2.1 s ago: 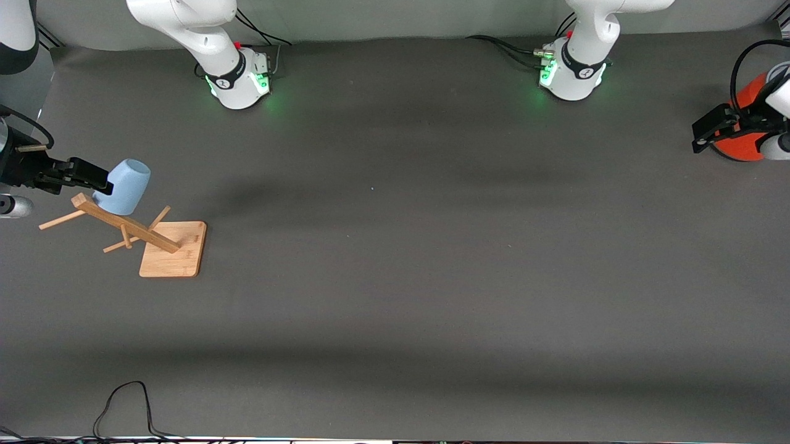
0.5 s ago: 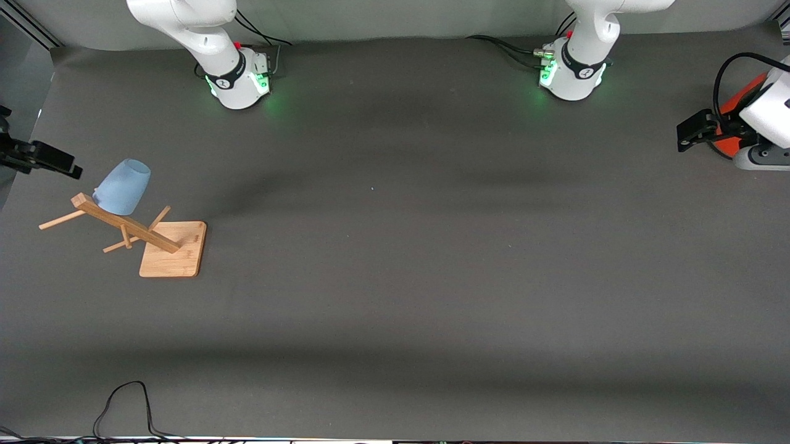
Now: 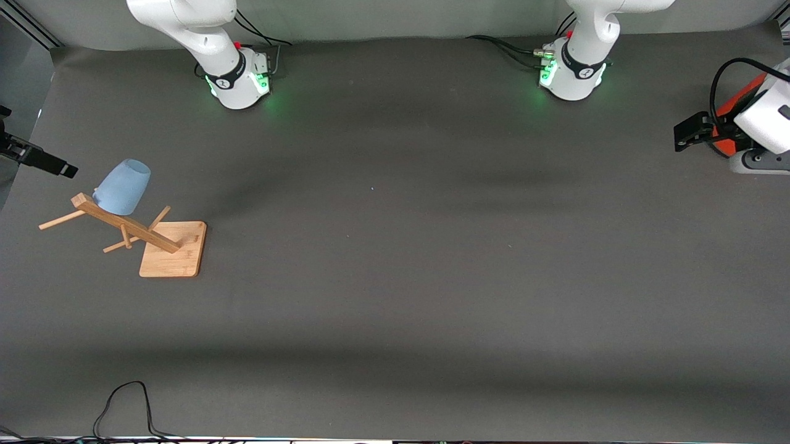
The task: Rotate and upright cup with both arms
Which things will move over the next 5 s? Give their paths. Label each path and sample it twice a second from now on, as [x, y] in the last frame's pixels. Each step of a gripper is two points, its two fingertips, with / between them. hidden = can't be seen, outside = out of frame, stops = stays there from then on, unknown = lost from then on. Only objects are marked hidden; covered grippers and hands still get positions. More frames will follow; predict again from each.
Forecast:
light blue cup: [123, 186] [123, 186] [123, 186] [123, 186] [122, 185] [120, 161] [197, 127] [317, 140] [415, 175] [429, 192] [432, 199]
robot's right gripper: [38, 156]/[74, 174] [65, 167]/[93, 189] [105, 181]/[129, 202] [114, 181]/[136, 201] [115, 182]/[135, 200] [114, 155]/[133, 176] [186, 119]/[203, 144] [325, 130]/[337, 160] [407, 162]/[413, 190] [424, 182]/[426, 207] [427, 188]/[427, 212]

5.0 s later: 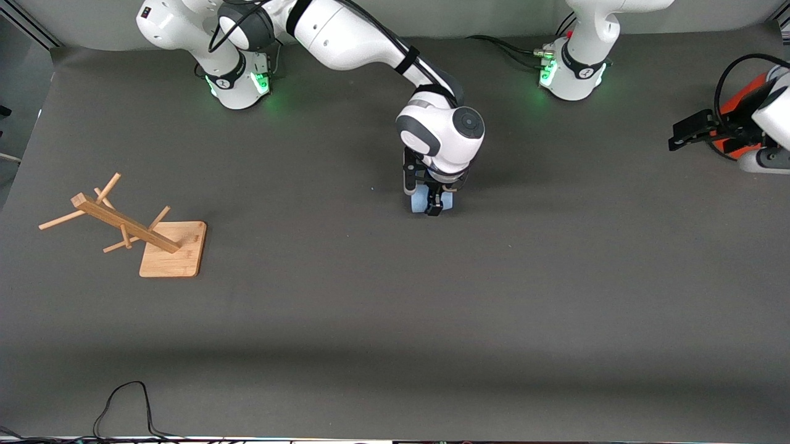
robot's left gripper: [672, 146]/[723, 148] [660, 156]/[709, 159] [654, 158]/[703, 162] [644, 157]/[692, 162] [594, 162]/[644, 168] [488, 184]/[534, 190] [422, 199]/[458, 203] [402, 188]/[428, 194] [406, 186]/[427, 195] [413, 190]/[428, 198] [423, 196]/[425, 198]
robot's right gripper: [427, 188]/[427, 212] [427, 187]/[428, 215] [430, 187]/[431, 216] [396, 156]/[402, 192] [252, 137]/[275, 174] [122, 149]/[160, 172] [71, 177]/[115, 185] [66, 193]/[113, 196] stops

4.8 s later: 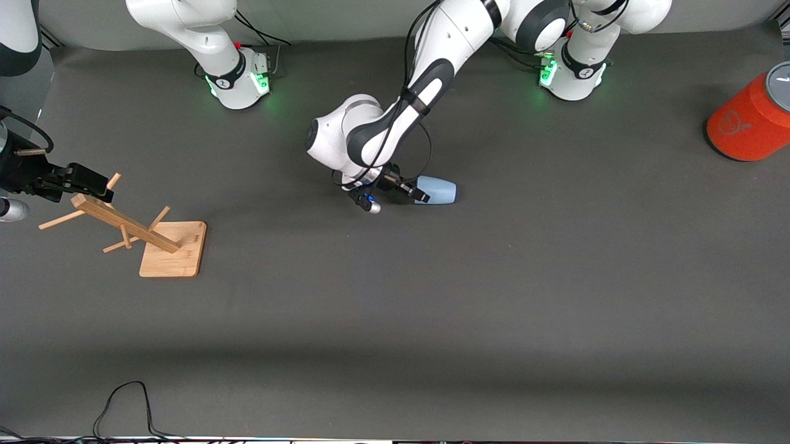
light blue cup: [434, 191] [430, 191] [425, 199] [425, 209] [426, 218] [429, 227] stops
robot's left gripper: [418, 193]/[427, 198] [424, 197]/[425, 198] [424, 207]/[426, 208] [429, 231]/[432, 231] [439, 224]/[442, 224] [441, 233]/[443, 234] [436, 237]/[439, 238] [430, 235]/[450, 240] [427, 229]/[461, 235] [442, 214]/[482, 217] [522, 206]/[568, 204]

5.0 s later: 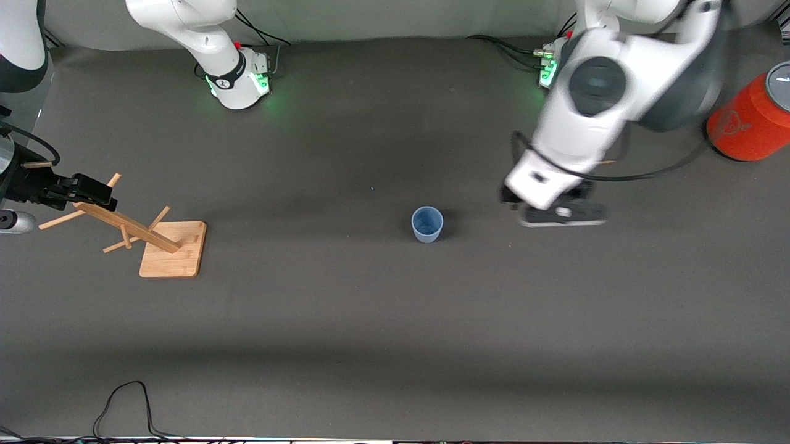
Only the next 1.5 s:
robot's left gripper: [517, 206]/[563, 204] [603, 200]/[653, 196] [675, 181]/[728, 178] [694, 172]/[748, 169]

